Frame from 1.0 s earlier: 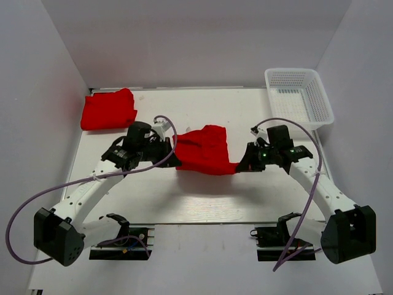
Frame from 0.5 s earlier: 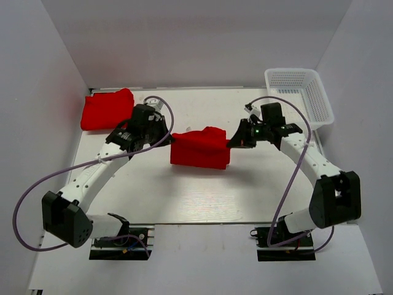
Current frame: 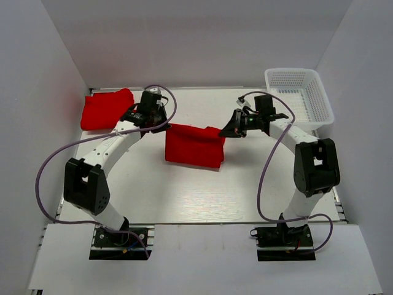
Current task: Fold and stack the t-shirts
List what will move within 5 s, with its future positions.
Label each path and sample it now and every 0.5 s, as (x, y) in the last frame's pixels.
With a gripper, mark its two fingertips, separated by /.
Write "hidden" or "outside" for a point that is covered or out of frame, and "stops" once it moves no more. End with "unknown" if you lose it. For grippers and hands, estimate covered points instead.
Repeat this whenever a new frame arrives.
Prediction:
robot's left gripper: (167, 127)/(167, 127) (172, 118)/(172, 118) (174, 120)/(174, 120) (167, 115)/(184, 113) (168, 125)/(184, 125) (172, 119)/(189, 121) (184, 149)/(197, 150) (182, 157)/(195, 158) (173, 121)/(190, 123) (167, 134)/(182, 134) (169, 141)/(181, 142)
robot's right gripper: (219, 135)/(219, 135) (221, 128)/(221, 128) (220, 128)/(220, 128) (219, 114)/(228, 121) (227, 121)/(239, 126) (221, 130)/(233, 133) (207, 128)/(217, 133) (207, 135)/(216, 142) (211, 111)/(224, 114) (219, 124)/(232, 125) (220, 129)/(233, 130)

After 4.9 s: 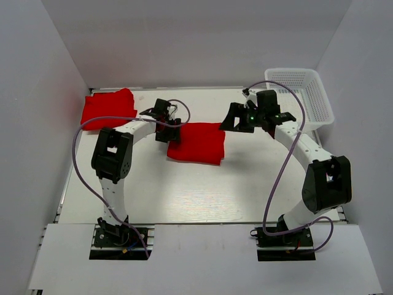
red t-shirt: (197, 143) (198, 143) (194, 135) (172, 114) (147, 101) (131, 97) (120, 92) (114, 90) (108, 95) (106, 103) (106, 105)
robot's left gripper: (167, 142)/(180, 142) (179, 141)/(183, 142) (177, 131)/(180, 132) (160, 96)/(163, 98) (134, 88)/(138, 90) (118, 84)/(122, 86) (107, 77)/(111, 78) (102, 78)/(106, 79) (91, 83)/(95, 85) (73, 97)/(93, 99) (77, 85)/(98, 84)
robot's right gripper: (220, 128)/(233, 129) (223, 134)/(238, 135) (228, 134)/(243, 135) (230, 134)/(246, 134) (232, 132)/(249, 134) (230, 131)/(247, 134) (227, 130)/(243, 133) (225, 132)/(241, 135) (222, 130)/(238, 134) (220, 128)/(235, 132) (223, 131)/(239, 134)

